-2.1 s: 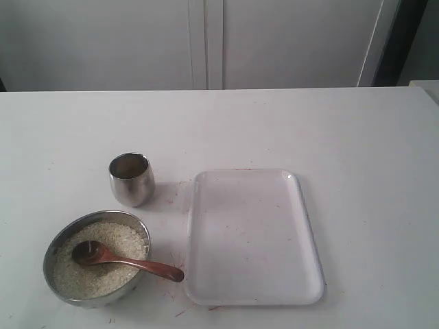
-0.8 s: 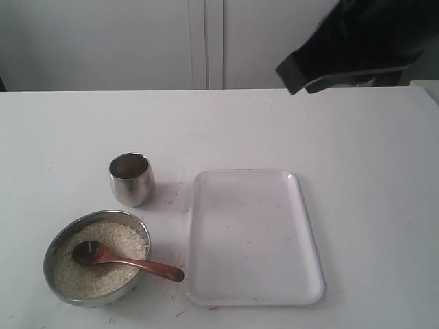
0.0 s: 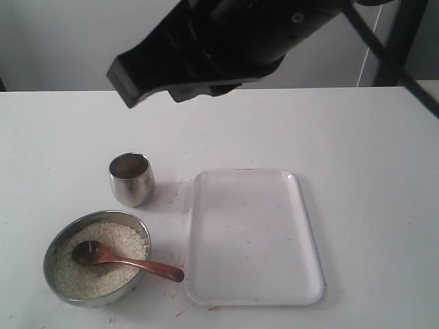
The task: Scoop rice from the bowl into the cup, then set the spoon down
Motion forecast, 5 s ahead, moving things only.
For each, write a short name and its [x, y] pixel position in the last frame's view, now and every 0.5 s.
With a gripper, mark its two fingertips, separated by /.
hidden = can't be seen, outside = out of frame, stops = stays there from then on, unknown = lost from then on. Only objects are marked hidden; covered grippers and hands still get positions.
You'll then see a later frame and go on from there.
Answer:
robot's right gripper: [174, 94]/[174, 94] [154, 176]/[154, 176] [136, 238]/[136, 238] [150, 253]/[150, 253] [144, 278]/[162, 248] [139, 293]/[159, 257] [139, 288]/[158, 254] [146, 290]/[164, 256] [146, 288]/[160, 262] [149, 290]/[163, 266] [152, 285]/[160, 271]

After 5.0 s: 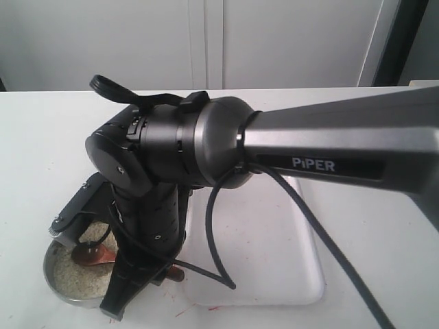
brown wooden spoon: [128, 261] [128, 234] hidden [147, 212] [149, 214] [147, 213] [147, 213] [149, 225] [145, 240] hidden [131, 262]
robot's right gripper: [152, 285]/[160, 271] [156, 260]/[165, 245] [141, 229]/[147, 208] [187, 222]/[186, 206] [191, 218]/[188, 204] [175, 222]/[172, 208] [181, 217]/[179, 203] [186, 231]/[184, 217] [175, 254]/[174, 239] [172, 282]/[174, 266] [161, 287]/[167, 271]

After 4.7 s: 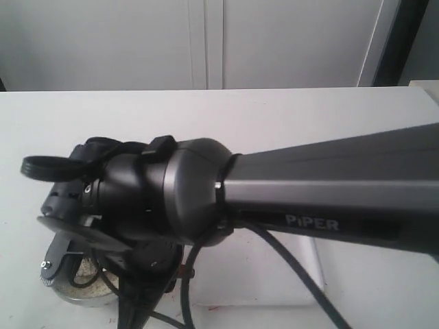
brown wooden spoon: [133, 264] [130, 260] [131, 238] [138, 216] [165, 194] [169, 180] [167, 167] [166, 159] stops
robot's right gripper: [165, 286]/[169, 269] [158, 286]/[164, 270] [151, 270]/[158, 254] [179, 237]/[187, 221] [200, 216]/[209, 203] [186, 199]/[195, 189] [185, 183]/[193, 174] [187, 178]/[193, 167] [191, 174]/[195, 162] [199, 172]/[203, 160] [197, 165]/[200, 152]

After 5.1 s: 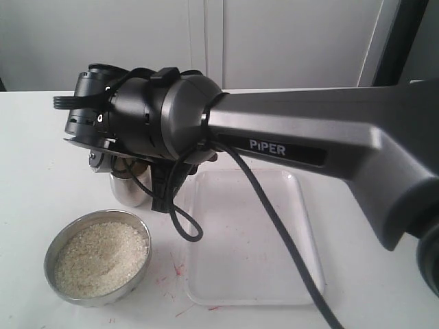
brown wooden spoon: [167, 160] [167, 160] hidden hidden hidden hidden hidden hidden [189, 143] [211, 141] [266, 168]
robot's right gripper: [198, 164]/[201, 152] [199, 161]/[202, 149] [196, 163]/[199, 151] [195, 165]/[197, 153] [186, 166]/[187, 154] [186, 165]/[187, 153] [198, 173]/[199, 161] [199, 166]/[201, 154] [212, 167]/[219, 155] [229, 170]/[239, 161] [295, 194]/[307, 186]

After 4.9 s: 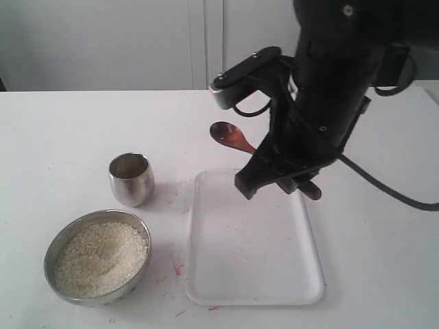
brown wooden spoon: [265, 161] [268, 194] [252, 206] [254, 215] [255, 222] [253, 223] [252, 226] stops
robot's right gripper: [282, 190]/[294, 182] [274, 229]/[288, 226] [252, 236]/[265, 236] [250, 243]/[262, 244] [254, 248]/[266, 247] [254, 248]/[266, 247] [254, 252]/[271, 250] [241, 242]/[261, 239] [272, 205]/[295, 197] [383, 198]/[409, 187] outside

